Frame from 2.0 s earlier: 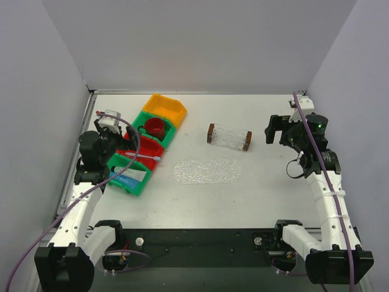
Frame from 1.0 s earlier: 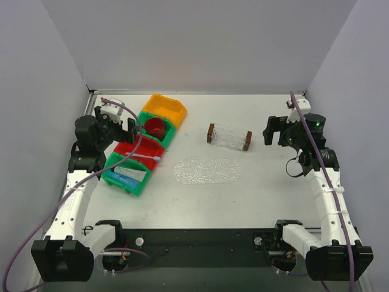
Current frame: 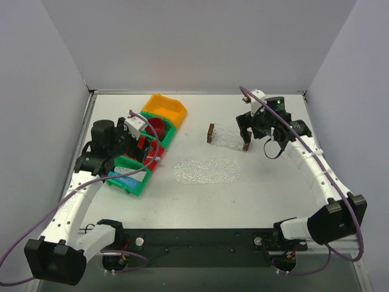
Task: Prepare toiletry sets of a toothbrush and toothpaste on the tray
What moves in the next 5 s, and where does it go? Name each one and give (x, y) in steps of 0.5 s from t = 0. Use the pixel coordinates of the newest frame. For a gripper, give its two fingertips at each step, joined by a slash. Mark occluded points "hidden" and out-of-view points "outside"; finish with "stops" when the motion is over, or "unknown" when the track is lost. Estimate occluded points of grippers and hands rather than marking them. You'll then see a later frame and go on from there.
clear holder with brown wooden ends: (229, 137) (229, 137) (229, 137) (229, 137) (229, 135) (230, 135) (230, 140) (224, 146) (219, 150) (217, 150) (213, 153)
robot's left gripper: (136, 135)/(152, 148) (133, 137)/(149, 150) (132, 140)/(149, 153) (132, 141)/(149, 154) (132, 142)/(148, 155) (131, 142)/(148, 155) (131, 142)/(148, 155) (131, 142)/(147, 154) (130, 143)/(147, 156) stops
robot's right gripper: (242, 135)/(260, 125) (233, 138)/(244, 128) (233, 143)/(241, 135) (234, 144)/(239, 137) (234, 142)/(238, 138) (235, 142)/(238, 138) (237, 138)/(238, 136) (235, 145)/(236, 143) (227, 147)/(228, 145) (223, 150)/(223, 149) (217, 158)/(218, 156)

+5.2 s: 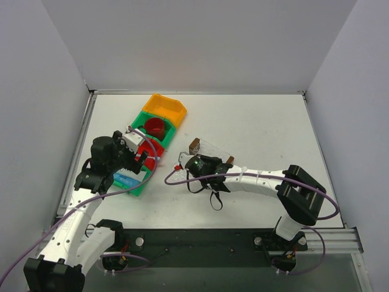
clear holder with brown wooden ends: (211, 156) (211, 158) (210, 158) (210, 158) (210, 158) (210, 158) (211, 157) (212, 157) (210, 157) (204, 168) (200, 170)
robot's left gripper: (128, 145)/(145, 158) (128, 146)/(145, 158) (128, 146)/(145, 158) (128, 146)/(145, 158) (128, 147)/(145, 159) (128, 147)/(145, 159) (128, 147)/(145, 159) (128, 147)/(145, 159) (127, 147)/(144, 158) (114, 147)/(133, 154) (113, 147)/(132, 154)
robot's right gripper: (215, 161)/(216, 158) (215, 151)/(220, 143) (219, 153)/(227, 142) (210, 160)/(221, 145) (209, 165)/(219, 149) (209, 166)/(218, 151) (210, 166)/(217, 153) (211, 165)/(218, 153) (210, 166)/(215, 151) (205, 180)/(204, 164) (204, 179)/(203, 164)

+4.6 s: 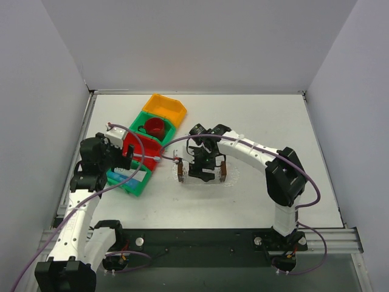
robot's right gripper: (205, 180)/(204, 164) (203, 179)/(202, 163) (201, 179)/(201, 164) (200, 180)/(201, 165) (198, 179)/(199, 164) (199, 180)/(200, 165) (199, 179)/(200, 165) (199, 181)/(200, 162) (199, 180)/(201, 160) (198, 173)/(201, 152) (208, 161)/(216, 140)

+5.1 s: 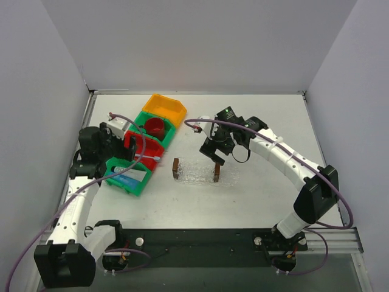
red mug: (154, 128) (154, 128) (154, 128) (154, 128) (154, 128) (154, 127) (154, 123) (161, 119) (187, 141) hidden hidden
robot's left gripper: (120, 138)/(138, 146) (148, 113)/(161, 126) (158, 119)/(168, 130) (158, 125)/(167, 135) (159, 129)/(164, 135) (160, 133)/(161, 134) (159, 128)/(160, 129) (166, 119)/(167, 120) (196, 153)/(196, 155) (203, 158)/(203, 160) (207, 161)/(207, 163)
robot's right gripper: (213, 161)/(223, 141) (229, 161)/(244, 143) (236, 162)/(253, 147) (235, 163)/(251, 148) (235, 164)/(251, 149) (235, 165)/(251, 149) (235, 165)/(251, 150) (243, 153)/(261, 142) (243, 138)/(260, 127) (234, 144)/(247, 137) (221, 144)/(232, 136)

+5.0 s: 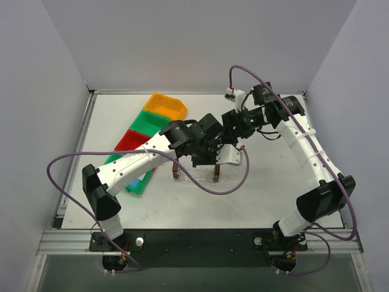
red mug: hidden hidden hidden (214, 160) (225, 160) (237, 161) (236, 162) (235, 164) (234, 166) stops
robot's left gripper: (207, 161)/(207, 163) (210, 164)/(209, 166) (212, 164)/(212, 166) (213, 165)/(212, 167) (213, 147)/(213, 160) (184, 131)/(190, 146) (170, 121)/(178, 135) (169, 122)/(177, 136) (167, 123)/(176, 137) stops
robot's right gripper: (220, 144)/(231, 137) (213, 147)/(223, 140) (211, 147)/(219, 141) (217, 149)/(218, 147) (229, 147)/(231, 146) (245, 160)/(247, 158) (244, 161)/(247, 161) (243, 160)/(245, 159) (242, 163)/(244, 162) (240, 163)/(243, 162) (239, 164)/(243, 163)

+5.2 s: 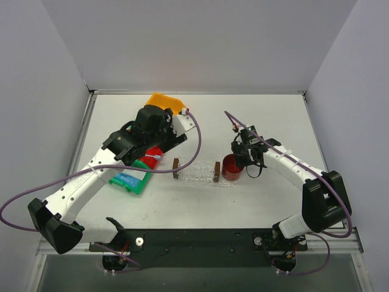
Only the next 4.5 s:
robot's left gripper: (166, 124)/(175, 139) (165, 124)/(174, 139) (160, 125)/(169, 140) (144, 124)/(155, 138) (133, 126)/(146, 139) (130, 125)/(143, 138) stops
robot's right gripper: (237, 164)/(244, 162) (238, 156)/(248, 153) (237, 154)/(245, 143) (235, 160)/(239, 147) (228, 161)/(230, 149) (229, 161)/(230, 154) (232, 159)/(232, 156) (236, 162)/(237, 159) (239, 165)/(241, 163) (242, 166)/(244, 164)

